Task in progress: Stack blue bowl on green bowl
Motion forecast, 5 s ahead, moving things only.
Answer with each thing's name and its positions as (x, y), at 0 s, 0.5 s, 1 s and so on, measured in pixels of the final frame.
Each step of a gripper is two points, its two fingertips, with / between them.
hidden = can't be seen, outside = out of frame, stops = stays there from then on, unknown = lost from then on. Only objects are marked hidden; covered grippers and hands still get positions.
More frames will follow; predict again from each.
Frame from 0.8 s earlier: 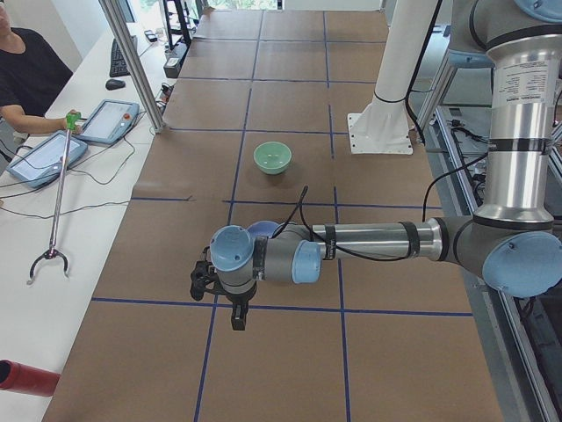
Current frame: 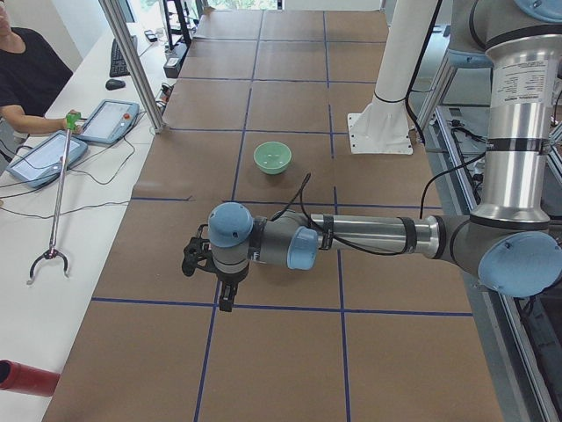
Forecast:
blue bowl: hidden hidden (265, 242) (265, 242) (266, 239) (267, 232) (267, 223) (257, 181) (253, 154) (262, 149) (270, 145)
robot's left gripper: (229, 304)/(237, 272) (230, 278)/(238, 249) (246, 267)/(250, 242) (256, 270)/(259, 247) (259, 271)/(262, 252) (260, 263)/(261, 258) (267, 242)/(267, 241) (256, 203)/(256, 202) (254, 165)/(254, 164) (271, 154)/(270, 153) (276, 159)/(276, 158)

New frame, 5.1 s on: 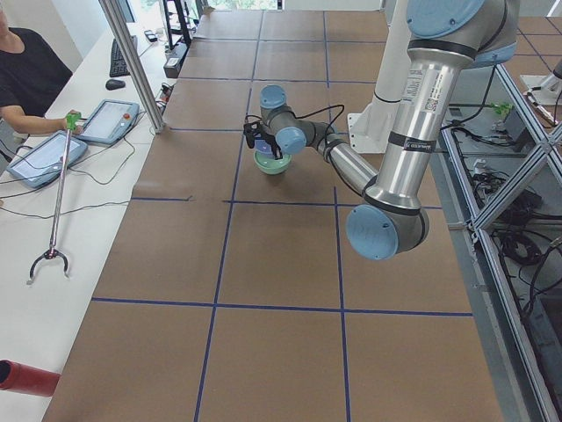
robot's left gripper: (276, 159)/(276, 158) (276, 161)/(276, 160) (277, 167)/(274, 152) (261, 164)/(261, 144) (238, 198)/(246, 176) (237, 280)/(247, 254) (261, 324)/(269, 292) (262, 330)/(268, 296) (255, 323)/(260, 289) stops

